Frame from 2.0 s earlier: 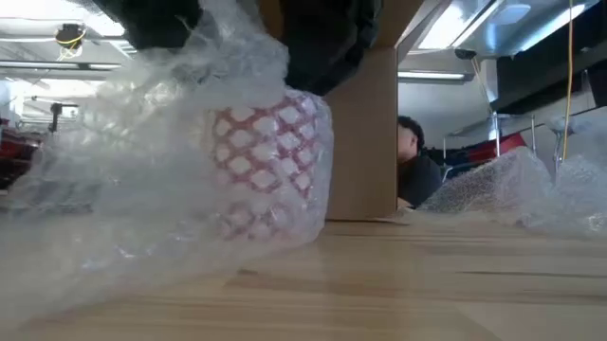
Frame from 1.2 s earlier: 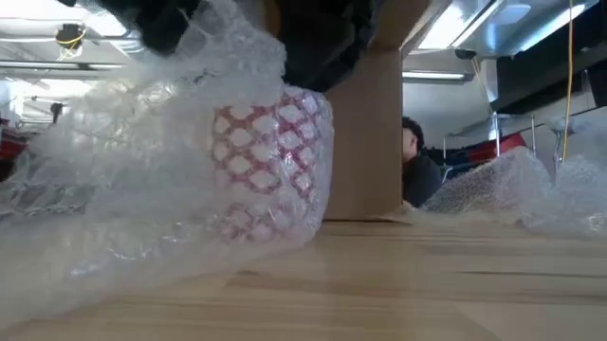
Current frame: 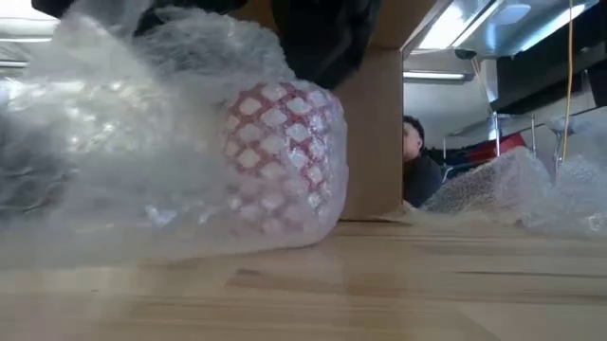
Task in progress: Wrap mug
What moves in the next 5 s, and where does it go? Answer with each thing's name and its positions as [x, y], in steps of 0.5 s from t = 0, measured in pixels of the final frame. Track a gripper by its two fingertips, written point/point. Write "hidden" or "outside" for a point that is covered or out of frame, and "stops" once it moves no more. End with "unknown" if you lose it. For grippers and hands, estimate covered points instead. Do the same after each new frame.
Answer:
bubble wrap sheet: [166, 152] [166, 157] [166, 162] [162, 158] [159, 156] [165, 166] [175, 170] [185, 156] [195, 143] [217, 129] [242, 131]
left gripper: [190, 81]/[213, 76] [200, 83]/[220, 77] [210, 85]/[226, 78] [207, 82]/[224, 76] [204, 81]/[223, 76] [213, 83]/[230, 77] [223, 85]/[238, 77] [223, 84]/[239, 77] stops
right gripper: [296, 113]/[307, 115] [300, 120]/[312, 122] [305, 127]/[316, 129] [312, 80]/[322, 84] [300, 59]/[311, 63] [295, 83]/[306, 86] [301, 107]/[312, 109] [303, 112]/[314, 114] [305, 117]/[316, 119] [303, 120]/[315, 122] [299, 109]/[310, 111]

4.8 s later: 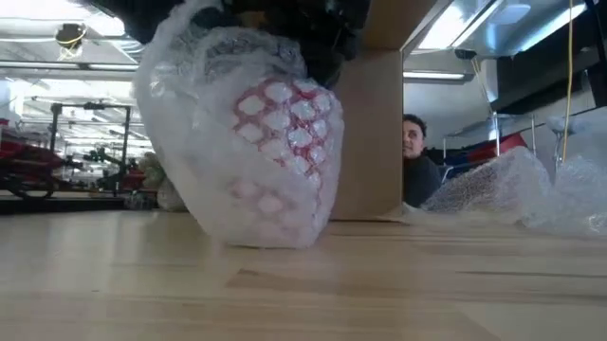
red and white patterned mug: [277, 162] [276, 161] [275, 161] [273, 161] [271, 161] [270, 160] [259, 154] [240, 149] [230, 150] [222, 147] [220, 145]
bubble wrap sheet: [242, 131] [243, 131] [239, 131] [240, 132] [244, 134] [244, 134] [234, 130] [200, 119] [173, 117] [168, 121] [168, 120]
left gripper: [228, 83]/[243, 76] [228, 82]/[243, 76] [221, 83]/[239, 76] [218, 90]/[238, 82] [218, 99]/[239, 90] [218, 100]/[239, 91] [209, 96]/[230, 87] [180, 86]/[204, 77] [161, 83]/[185, 74] [156, 75]/[180, 68] [155, 74]/[178, 66]
right gripper: [298, 119]/[309, 121] [301, 93]/[312, 95] [310, 45]/[320, 47] [333, 50]/[341, 53] [353, 96]/[361, 101] [326, 146]/[333, 153] [310, 131]/[317, 138] [309, 148]/[317, 155] [306, 182]/[314, 189] [300, 143]/[309, 150] [257, 82]/[268, 90]

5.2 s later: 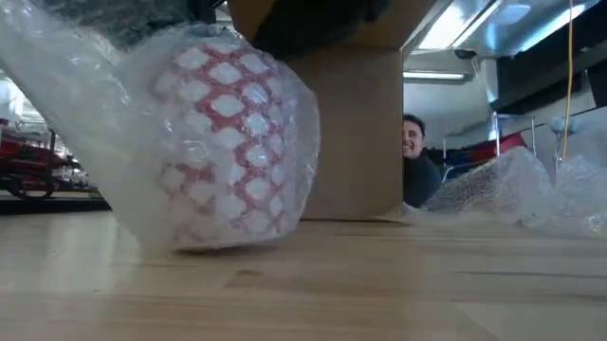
red and white patterned mug: [223, 146] [237, 149] [239, 150] [238, 151] [248, 152] [256, 152] stops
bubble wrap sheet: [171, 117] [193, 120] [192, 118] [216, 122] [263, 123] [281, 121] [290, 119] [301, 117] [309, 116] [325, 115] [317, 114]
left gripper: [156, 76]/[180, 66] [179, 76]/[201, 68] [184, 76]/[205, 68] [186, 80]/[206, 73] [196, 91]/[214, 83] [202, 97]/[220, 88] [203, 97]/[221, 87] [200, 96]/[218, 86] [197, 97]/[215, 87] [199, 106]/[217, 97] [199, 108]/[217, 99]
right gripper: [242, 66]/[253, 74] [275, 83]/[286, 90] [283, 90]/[294, 97] [294, 84]/[305, 91] [321, 69]/[333, 75] [332, 62]/[344, 66] [334, 64]/[346, 69] [337, 68]/[350, 73] [339, 71]/[352, 76] [340, 71]/[354, 76] [332, 52]/[347, 57]

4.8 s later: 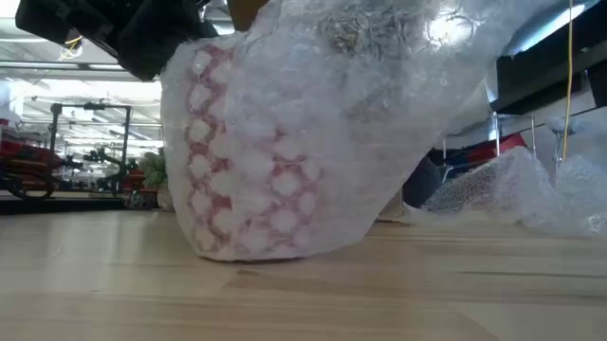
red and white patterned mug: [254, 151] [255, 151] [256, 152] [258, 152] [276, 153] [287, 155] [289, 156] [289, 157] [289, 158] [278, 160] [274, 161]
bubble wrap sheet: [318, 114] [317, 114] [317, 115] [320, 115] [330, 123] [330, 132] [315, 140] [299, 143] [283, 147] [255, 154] [252, 157]
left gripper: [199, 108]/[217, 99] [199, 108]/[217, 99] [200, 108]/[218, 99] [202, 109]/[220, 99] [215, 118]/[232, 108] [224, 123]/[240, 114] [226, 123]/[242, 114] [226, 123]/[242, 114] [226, 123]/[242, 114] [220, 122]/[236, 112] [218, 120]/[234, 111]
right gripper: [332, 49]/[346, 54] [333, 57]/[347, 62] [332, 60]/[346, 65] [328, 57]/[342, 62] [312, 73]/[326, 78] [304, 87]/[318, 91] [309, 94]/[325, 96] [313, 92]/[340, 88] [317, 90]/[354, 79] [291, 103]/[326, 137] [282, 108]/[312, 155]

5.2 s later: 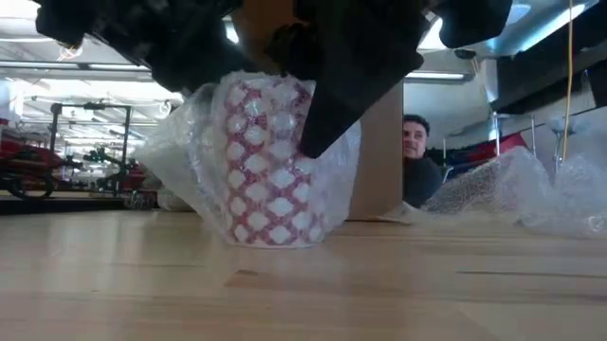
red and white patterned mug: [273, 162] [268, 156] [286, 154] [293, 157] [302, 161] [304, 162] [304, 162] [300, 163] [277, 159] [242, 151] [240, 153]
bubble wrap sheet: [254, 157] [256, 153] [280, 147] [288, 143] [301, 146] [307, 142] [308, 139] [297, 142] [271, 142] [241, 137] [251, 138]
left gripper: [217, 119]/[233, 111] [210, 125]/[226, 115] [221, 150]/[236, 137] [221, 151]/[236, 139] [230, 155]/[246, 142] [234, 153]/[250, 141] [235, 154]/[251, 141] [230, 154]/[246, 141] [215, 138]/[232, 126] [193, 110]/[211, 101] [197, 99]/[216, 92]
right gripper: [281, 109]/[309, 157] [277, 87]/[293, 108] [289, 50]/[303, 57] [334, 34]/[348, 33] [370, 52]/[385, 50] [383, 33]/[398, 31] [392, 23]/[426, 27] [383, 106]/[427, 138] [366, 139]/[401, 183] [352, 102]/[376, 143] [291, 40]/[308, 54]

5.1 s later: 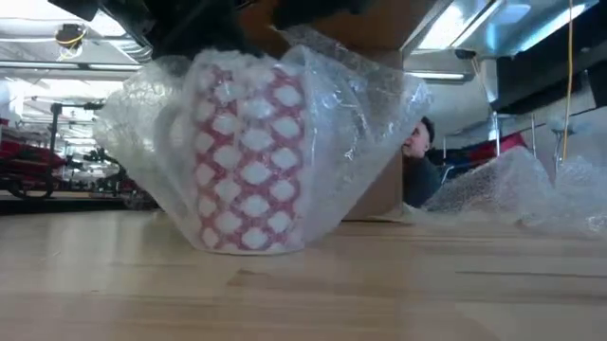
red and white patterned mug: [244, 155] [244, 155] [245, 156] [245, 156] [246, 156] [248, 156] [249, 156] [229, 157] [195, 158] [199, 158] [211, 154]
bubble wrap sheet: [258, 139] [258, 140] [252, 140] [245, 142] [243, 145] [250, 141] [255, 138] [221, 139] [163, 140] [155, 139] [169, 133]
left gripper: [201, 99]/[220, 93] [193, 75]/[215, 67] [190, 81]/[216, 72] [192, 99]/[218, 90] [196, 103]/[218, 94] [198, 103]/[219, 95] [198, 103]/[219, 95] [187, 100]/[214, 90] [169, 95]/[207, 83] [138, 87]/[204, 72] [95, 64]/[166, 40]
right gripper: [273, 25]/[288, 30] [318, 37]/[331, 41] [318, 47]/[331, 50] [285, 73]/[300, 77] [274, 88]/[289, 92] [291, 41]/[304, 44] [322, 21]/[333, 25] [309, 40]/[320, 46] [270, 58]/[280, 64] [233, 90]/[245, 141] [238, 95]/[253, 153]

